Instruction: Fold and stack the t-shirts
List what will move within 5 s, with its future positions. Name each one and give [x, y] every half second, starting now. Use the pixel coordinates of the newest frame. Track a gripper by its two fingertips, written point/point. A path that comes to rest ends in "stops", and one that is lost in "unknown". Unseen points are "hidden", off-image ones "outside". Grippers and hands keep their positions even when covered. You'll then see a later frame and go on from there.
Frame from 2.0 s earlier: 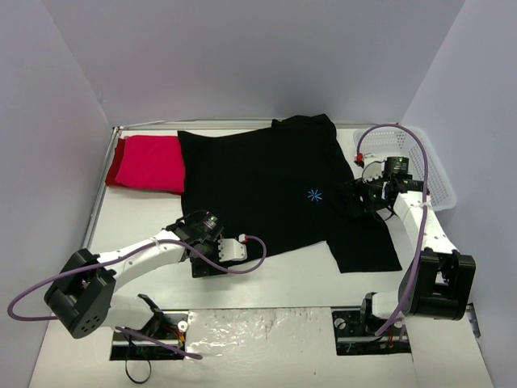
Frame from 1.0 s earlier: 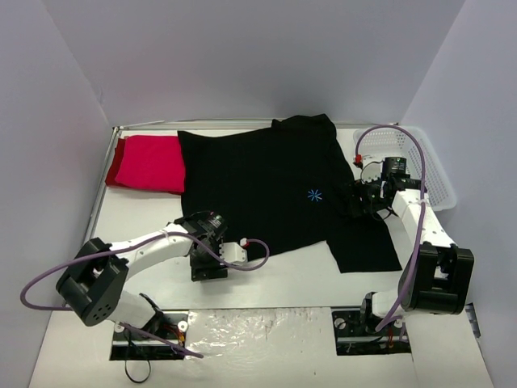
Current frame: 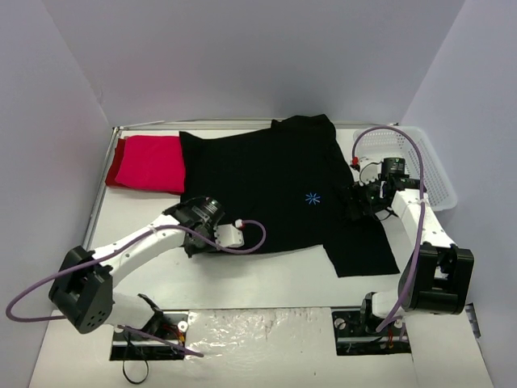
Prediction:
black t-shirt with blue star: [276, 192] [270, 195] [270, 195] [269, 196] [269, 196] [270, 196] [271, 197] [270, 199] stops
left gripper: [189, 255]/[187, 251] [169, 240]/[167, 237] [170, 243]/[168, 240] [171, 247]/[168, 244] [171, 248]/[169, 245] [171, 248]/[169, 245] [171, 249]/[169, 246] [167, 250]/[165, 247] stops
right gripper: [340, 192]/[349, 218] [348, 196]/[359, 221] [332, 180]/[341, 204] [319, 179]/[327, 194] [327, 189]/[330, 193] [341, 191]/[343, 194] [355, 193]/[358, 196] [359, 195]/[361, 198] [356, 186]/[363, 202] [351, 171]/[361, 198] [328, 202]/[332, 228]

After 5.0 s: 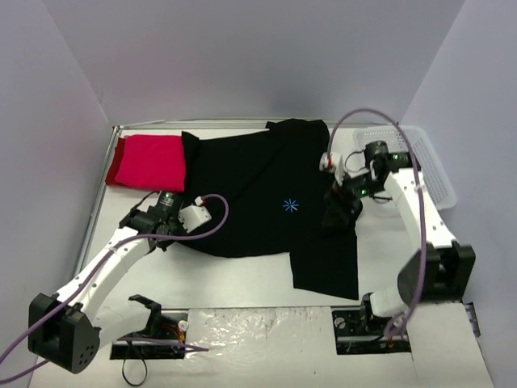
black t-shirt with blue star: [270, 201] [270, 200] [270, 196] [268, 193] [268, 193] [268, 193] [268, 193] [268, 194] [267, 195] [264, 199] [259, 202]
left gripper: [165, 249]/[162, 246] [166, 241]/[163, 238] [168, 212]/[164, 209] [165, 196]/[162, 194] [164, 199]/[161, 197] [163, 203]/[159, 200] [162, 206]/[159, 204] [161, 209]/[158, 207] [158, 223]/[154, 221] [151, 250]/[148, 247] [150, 260]/[146, 258]
right gripper: [328, 202]/[332, 228] [332, 234]/[330, 257] [322, 243]/[320, 266] [294, 261]/[296, 284] [287, 273]/[289, 295] [284, 282]/[285, 303] [282, 285]/[282, 301] [281, 286]/[281, 294] [285, 277]/[285, 281] [296, 261]/[295, 265] [306, 246]/[304, 250]

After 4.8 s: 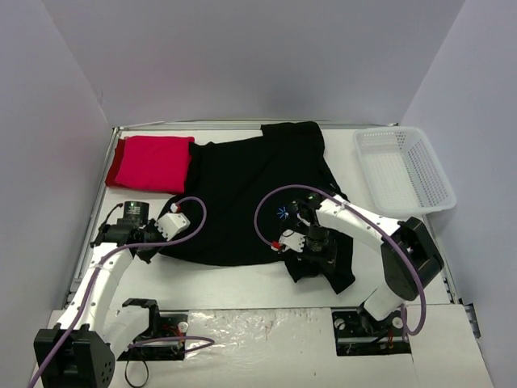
black t-shirt with blue star: [260, 203] [258, 200] [258, 191] [257, 189] stops
left gripper: [149, 262]/[146, 259] [150, 257]/[147, 255] [152, 238]/[149, 235] [154, 238]/[151, 235] [157, 238]/[153, 235] [157, 231]/[154, 228] [158, 227]/[147, 213] [157, 231]/[143, 208] [155, 245]/[145, 219] [156, 247]/[149, 227] [156, 244]/[153, 240]
right gripper: [304, 255]/[302, 259] [309, 228]/[308, 232] [304, 200]/[302, 204] [294, 185]/[292, 188] [292, 180]/[290, 184] [293, 176]/[291, 180] [301, 165]/[294, 175] [308, 164]/[308, 182] [314, 177]/[331, 200] stops

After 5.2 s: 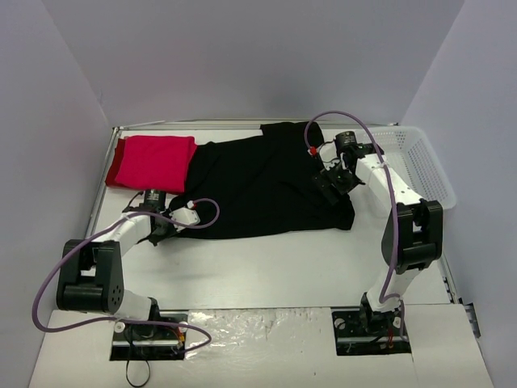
black t-shirt with blue star: [256, 187] [257, 187] [257, 187] [257, 187] [261, 189] [269, 194] [273, 203] [266, 216] [263, 220] stops
white plastic basket: [403, 171] [403, 171] [403, 171] [403, 171] [403, 171] [403, 171] [403, 171] [403, 171] [397, 169] [382, 166] [383, 167]
left gripper: [156, 243]/[153, 240] [154, 242]/[152, 239] [154, 242]/[152, 238] [154, 242]/[152, 239] [153, 244]/[150, 241] [148, 248]/[146, 245] [149, 252]/[148, 248] [148, 256]/[144, 234] [158, 233]/[148, 208] [189, 197]/[175, 177] [188, 198]/[174, 179]
right gripper: [317, 179]/[333, 203] [323, 198]/[339, 220] [324, 209]/[341, 232] [334, 220]/[346, 233] [358, 225]/[362, 228] [381, 231]/[384, 234] [388, 245]/[391, 248] [376, 224]/[392, 245] [359, 191]/[375, 217] [331, 167]/[342, 188] [334, 175]/[344, 193]

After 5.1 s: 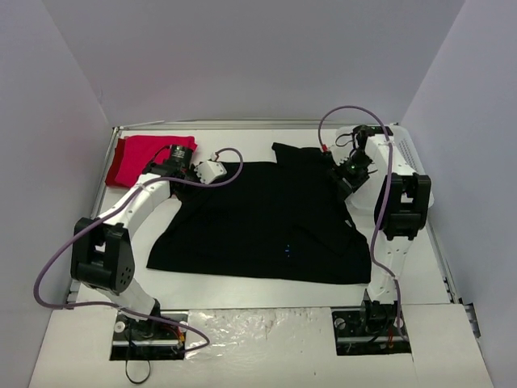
white plastic basket: [384, 167] [382, 156] [377, 151] [381, 152] [388, 153] stops
left gripper: [187, 199]/[173, 179] [183, 209]/[168, 189] [181, 212]/[166, 192] [180, 213]/[166, 193] [179, 216]/[165, 195] [179, 218]/[164, 197] [178, 220]/[164, 199] [174, 222]/[160, 201] [165, 224]/[148, 204] [162, 229]/[144, 210] [160, 236]/[142, 217]
right gripper: [334, 176]/[345, 194] [354, 183]/[358, 187] [353, 178]/[357, 182] [352, 177]/[356, 180] [353, 173]/[360, 176] [351, 169]/[367, 169] [349, 165]/[374, 163] [347, 167]/[375, 168] [331, 199]/[353, 216] [325, 220]/[348, 240] [325, 236]/[349, 255]

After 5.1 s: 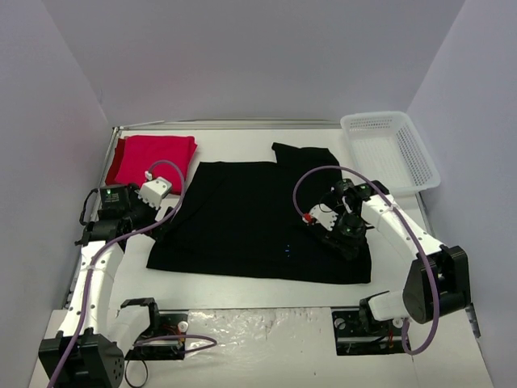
left gripper: [160, 238]/[142, 218] [160, 238]/[142, 218] [160, 238]/[142, 218] [160, 238]/[143, 218] [161, 238]/[143, 218] [161, 238]/[143, 218] [161, 238]/[143, 218] [161, 238]/[143, 218] [162, 238]/[144, 219] [167, 234]/[149, 214] [174, 225]/[157, 205]
right gripper: [325, 239]/[350, 258] [320, 238]/[344, 255] [316, 237]/[340, 253] [317, 237]/[336, 249] [321, 237]/[330, 243] [324, 234]/[328, 236] [324, 223]/[328, 226] [323, 213]/[327, 216] [322, 205]/[326, 208] [319, 194]/[327, 200] [313, 180]/[327, 194]

